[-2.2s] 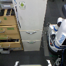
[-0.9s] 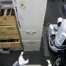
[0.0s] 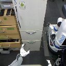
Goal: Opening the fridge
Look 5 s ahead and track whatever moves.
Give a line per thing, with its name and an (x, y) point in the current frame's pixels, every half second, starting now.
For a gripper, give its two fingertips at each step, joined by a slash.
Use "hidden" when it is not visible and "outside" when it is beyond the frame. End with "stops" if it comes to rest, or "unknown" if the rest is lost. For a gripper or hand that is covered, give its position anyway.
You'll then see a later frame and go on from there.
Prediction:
robot's right gripper: (26, 45)/(29, 49) (25, 42)/(29, 45) (25, 33)/(29, 36) (23, 29)/(28, 31) (19, 27)/(24, 28) (19, 24)/(23, 26) (18, 23)/(22, 24) (17, 20)/(21, 22) (16, 19)/(20, 20) (16, 19)/(20, 19) (17, 21)/(19, 21)

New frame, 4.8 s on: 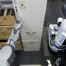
white fridge door: (30, 13) (30, 13) (30, 13) (30, 14) (30, 15) (30, 16) (31, 20) (35, 23) (45, 25) (51, 25) (55, 24)
robot's right gripper: (17, 21)/(20, 21) (18, 21)/(19, 21) (18, 22)/(19, 22) (18, 23)/(19, 23) (18, 26)/(19, 26) (19, 30)/(20, 31) (13, 36)/(13, 37) outside (17, 44)/(16, 50) (36, 41)/(37, 49) (56, 41)/(57, 51)

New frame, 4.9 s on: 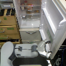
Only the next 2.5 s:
white fridge door: (54, 24) (57, 23) (58, 22) (58, 22) (58, 22) (58, 22)
robot's right gripper: (51, 41)/(52, 50) outside outside (47, 36)/(49, 42) (35, 37)/(37, 44) (26, 37)/(29, 43)

